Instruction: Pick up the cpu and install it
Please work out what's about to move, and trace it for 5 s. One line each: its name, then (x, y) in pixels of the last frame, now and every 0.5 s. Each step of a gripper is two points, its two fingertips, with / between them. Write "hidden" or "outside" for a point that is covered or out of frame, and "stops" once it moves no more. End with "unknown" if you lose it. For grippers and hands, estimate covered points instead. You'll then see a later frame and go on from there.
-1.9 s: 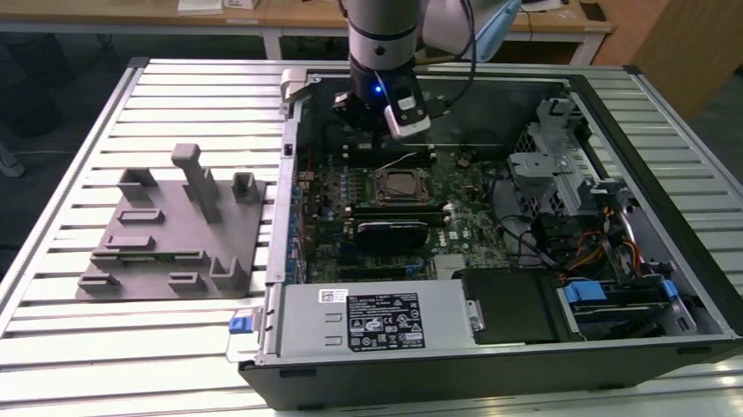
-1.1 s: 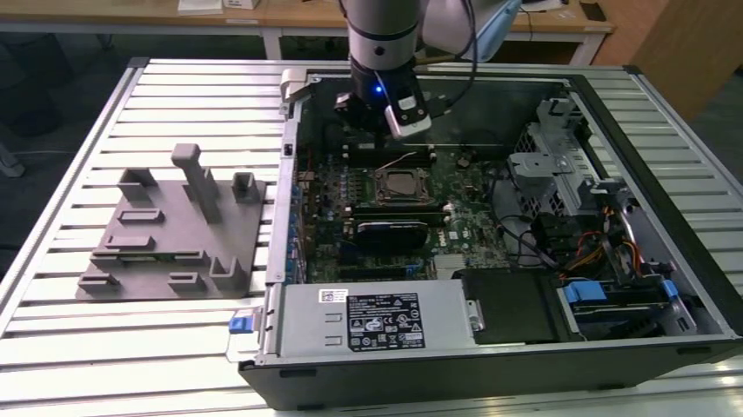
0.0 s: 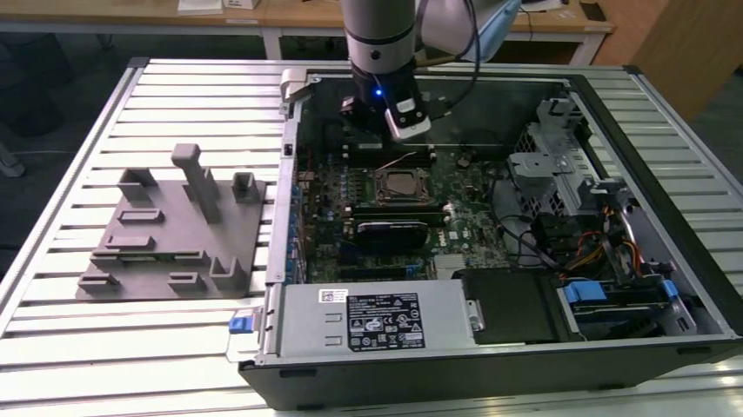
gripper: (387, 153)/(386, 153) (388, 155)/(388, 155) (389, 158)/(388, 158) (389, 159)/(389, 159) (392, 158)/(392, 158) (396, 159)/(396, 159) (398, 161)/(397, 161) stops

